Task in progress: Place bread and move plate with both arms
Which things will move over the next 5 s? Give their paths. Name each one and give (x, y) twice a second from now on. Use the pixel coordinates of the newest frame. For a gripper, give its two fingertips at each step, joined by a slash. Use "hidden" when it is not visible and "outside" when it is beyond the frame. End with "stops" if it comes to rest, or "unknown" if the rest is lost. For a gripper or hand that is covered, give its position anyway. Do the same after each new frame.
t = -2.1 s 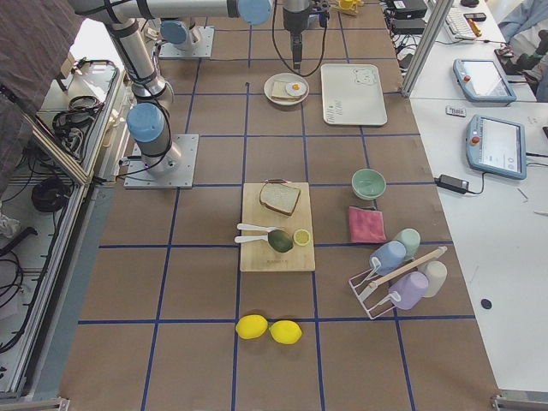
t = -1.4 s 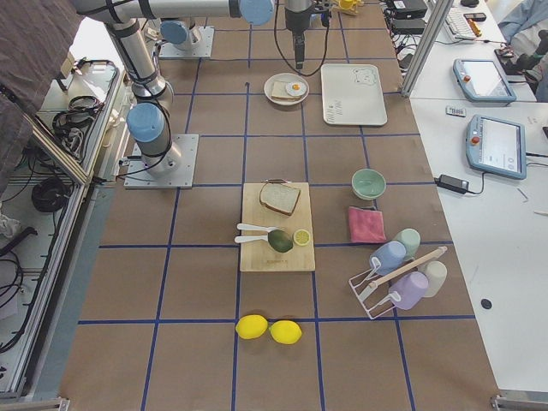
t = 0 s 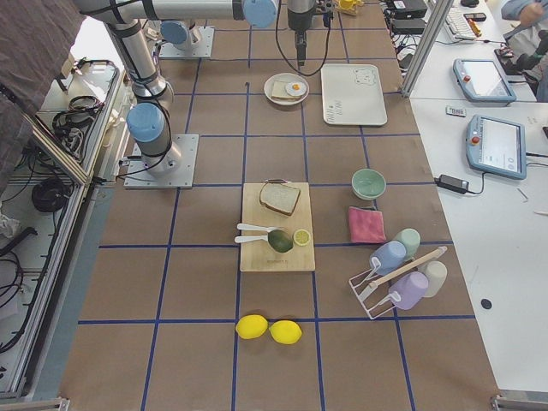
plain bread slice: (280, 198) (280, 198) (280, 198) (280, 198) (280, 198) (280, 198) (280, 198) (279, 199) (282, 192) (286, 179) (291, 167)
robot's right gripper: (301, 46)/(301, 65) (299, 52)/(299, 70) (294, 85)/(292, 100) (289, 148)/(285, 161) (297, 169)/(294, 183) (292, 177)/(289, 189) (282, 184)/(278, 194) (280, 187)/(277, 193) (275, 189)/(275, 191) (275, 188)/(275, 189) (282, 169)/(282, 170)

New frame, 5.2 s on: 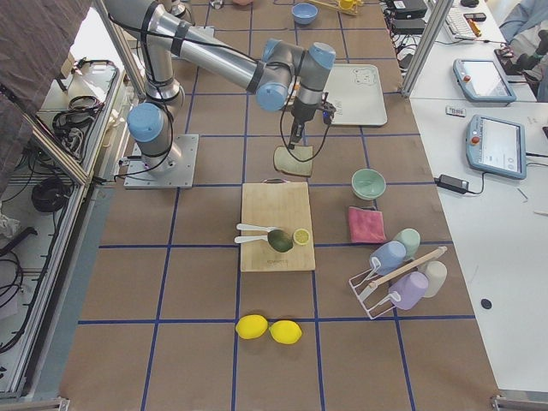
plain bread slice: (293, 161) (290, 121) (288, 82) stops
robot's left gripper: outside outside outside outside outside outside outside/(291, 1) (290, 9)/(294, 19) (296, 36)/(298, 46) (296, 58)/(297, 66) (294, 69)/(294, 75)
robot's right gripper: (291, 146)/(291, 147) (292, 91)/(292, 91) (285, 72)/(285, 72) (284, 70)/(284, 71) (284, 72)/(284, 73) (294, 66)/(292, 74) (307, 73)/(308, 89) (303, 54)/(304, 71) (300, 50)/(302, 65) stops

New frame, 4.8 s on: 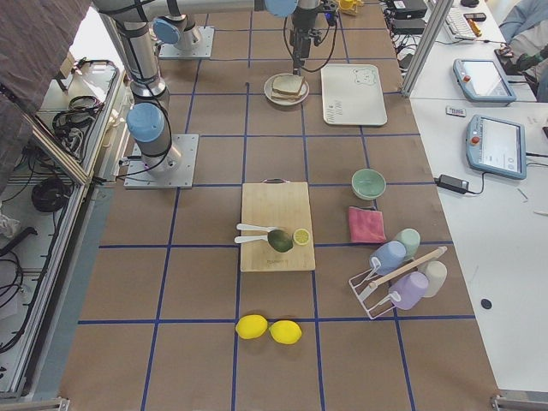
plain bread slice: (288, 85) (288, 85) (290, 84) (295, 81) (306, 71) (319, 63) (334, 69) (347, 80) (352, 85) stops
round cream plate: (286, 89) (286, 89) (289, 89) (293, 87) (304, 77) (317, 69) (334, 74) (347, 84) (352, 88) stops
robot's left gripper: (295, 66)/(295, 73) (292, 72)/(292, 78) (292, 76)/(291, 76) (294, 71)/(294, 72) (298, 63)/(298, 63) (316, 52)/(317, 53) (342, 56)/(342, 56) (350, 68)/(350, 69) (349, 69)/(350, 72) (343, 43)/(347, 50) (327, 10)/(331, 20)

